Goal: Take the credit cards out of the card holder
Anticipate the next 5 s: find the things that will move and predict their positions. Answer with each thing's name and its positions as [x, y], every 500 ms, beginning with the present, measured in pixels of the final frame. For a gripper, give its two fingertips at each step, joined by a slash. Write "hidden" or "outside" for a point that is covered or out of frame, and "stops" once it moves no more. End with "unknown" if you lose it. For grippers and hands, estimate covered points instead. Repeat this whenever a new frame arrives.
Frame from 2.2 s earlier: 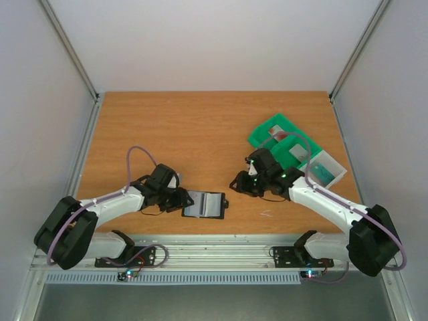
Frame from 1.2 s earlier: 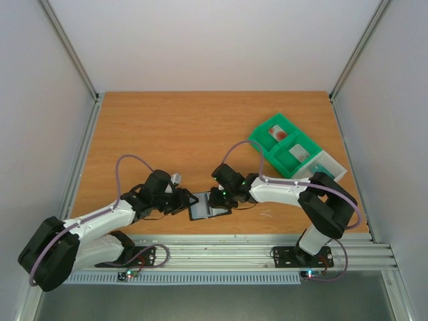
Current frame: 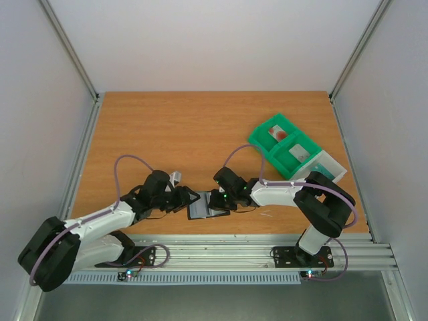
robot's left gripper: [192, 202]/[200, 198] [194, 203]/[201, 199] [196, 204]/[202, 200] [198, 202]/[203, 199] [199, 202]/[204, 199] [200, 202]/[207, 199] [204, 202]/[210, 199] [211, 200]/[217, 197] [207, 200]/[213, 197] stops
robot's right gripper: [210, 206]/[211, 206] [209, 206]/[210, 206] [209, 207]/[210, 206] [209, 207]/[210, 207] [209, 207]/[210, 207] [210, 207]/[212, 207] [214, 204]/[217, 204] [226, 200]/[229, 199] [225, 201]/[228, 200] [223, 202]/[225, 202] [222, 201]/[225, 200]

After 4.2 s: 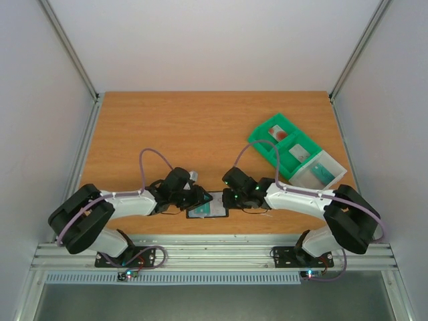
white patterned credit card: [217, 203] [217, 203] [216, 203] [216, 203] [215, 203] [214, 203] [212, 203] [209, 205] [207, 205] stops
robot's left gripper: [206, 202]/[212, 200] [207, 202]/[212, 200] [207, 202]/[212, 200] [207, 202]/[213, 200] [209, 204]/[210, 203] [208, 204]/[208, 204] [205, 204]/[205, 204] [203, 206]/[203, 206] stops
robot's right gripper: [225, 202]/[228, 201] [223, 202]/[224, 202] [221, 201]/[224, 200] [223, 207]/[225, 206] [223, 207]/[224, 206] [223, 207]/[224, 206] [223, 207]/[224, 206] [217, 206]/[220, 205] [214, 206]/[215, 205] stops

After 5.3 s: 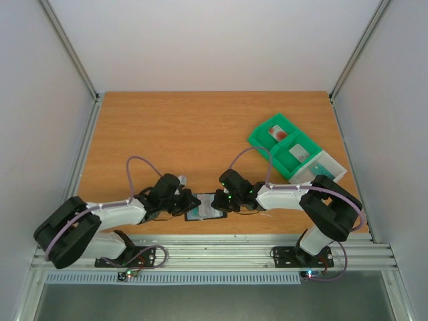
white patterned credit card: [204, 205] [189, 203] [197, 203] [207, 214] [209, 217] [209, 218] [208, 217] [215, 199] [237, 172] [262, 158] [282, 153]
robot's left gripper: [200, 203]/[200, 203] [187, 202]/[187, 202] [193, 201]/[193, 201] [203, 210]/[203, 210] [205, 213]/[205, 213] [204, 213]/[204, 213] [202, 214]/[202, 215] [190, 203]/[200, 209] [179, 198]/[195, 202] [181, 196]/[199, 199] [182, 192]/[200, 196]
robot's right gripper: [213, 206]/[214, 205] [212, 205]/[214, 205] [212, 191]/[214, 187] [215, 206]/[217, 200] [214, 205]/[216, 198] [213, 208]/[214, 204] [211, 209]/[211, 209] [221, 188]/[221, 188] [243, 166]/[243, 166] [269, 150]/[269, 150] [298, 143]/[298, 143]

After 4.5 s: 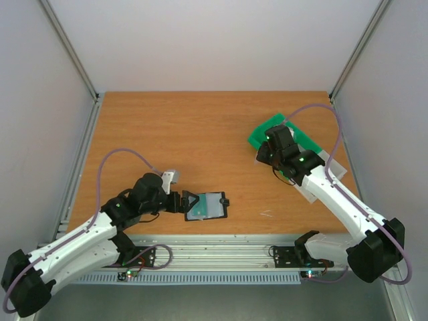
white patterned credit card: [260, 158] [280, 153] [296, 150] [298, 152] [298, 152] [298, 152] [298, 152] [298, 152] [298, 152] [298, 152] hidden
robot's left gripper: [180, 197]/[198, 200] [181, 193]/[200, 197] [182, 191]/[200, 194] [182, 190]/[200, 194] [182, 191]/[200, 194] [181, 191]/[200, 194] [174, 195]/[195, 196] [173, 199]/[194, 197] [173, 198]/[193, 195] [173, 198]/[193, 195] [182, 194]/[198, 191]
robot's right gripper: [267, 151]/[267, 151] [297, 143]/[297, 143] [302, 141]/[302, 141] [301, 143]/[301, 143] [302, 142]/[302, 142] [300, 146]/[303, 148] [304, 146]/[308, 148] [304, 144]/[306, 145] [297, 153]/[297, 153] [298, 147]/[298, 147] [276, 150]/[280, 151]

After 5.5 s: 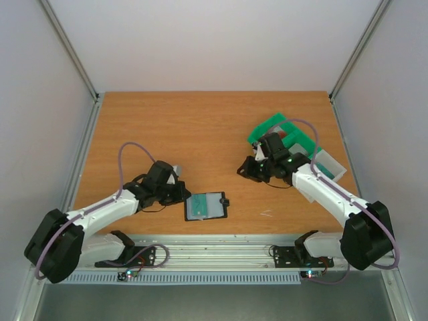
teal credit card: [199, 205] [199, 205] [199, 205] [199, 205] [199, 205] [200, 205] [201, 203] [203, 202] [205, 200] [211, 195] [209, 188]
robot's left gripper: [190, 196]/[190, 196] [191, 201]/[191, 201] [190, 203]/[190, 203] [189, 204]/[189, 204] [189, 203]/[189, 203] [189, 203]/[189, 203] [189, 203]/[189, 203] [189, 203]/[189, 203] [190, 203]/[190, 203] [185, 203]/[191, 201] [187, 192]/[197, 187]
robot's right gripper: [238, 173]/[242, 173] [213, 194]/[217, 193] [205, 201]/[208, 200] [204, 204]/[208, 203] [204, 205]/[206, 204] [206, 203]/[206, 203] [211, 202]/[211, 202] [208, 201]/[209, 201] [211, 198]/[211, 198] [216, 194]/[216, 194] [215, 186]/[215, 186]

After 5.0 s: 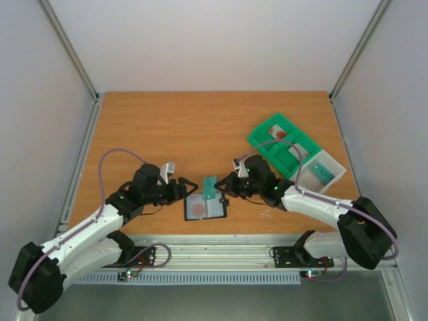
teal credit card: [209, 188] [205, 183] [205, 184] [208, 192] [211, 201] [215, 212] [215, 212] [215, 213] [215, 213] [218, 205] [221, 199]
robot's left gripper: [186, 193]/[197, 188] [197, 192]/[202, 187] [202, 188]/[202, 188] [203, 195]/[203, 195] [205, 204]/[205, 204] [208, 215]/[208, 215] [208, 216]/[208, 216] [208, 216]/[208, 216] [208, 216]/[208, 216] [203, 203]/[211, 206] [191, 193]/[207, 198]
robot's right gripper: [215, 186]/[215, 186] [212, 182]/[212, 182] [212, 183]/[213, 183] [217, 185]/[223, 180] [226, 197]/[230, 190] [225, 202]/[227, 196] [223, 204]/[225, 199] [221, 204]/[221, 202] [220, 203]/[220, 203] [222, 198]/[222, 198] [231, 187]/[231, 187]

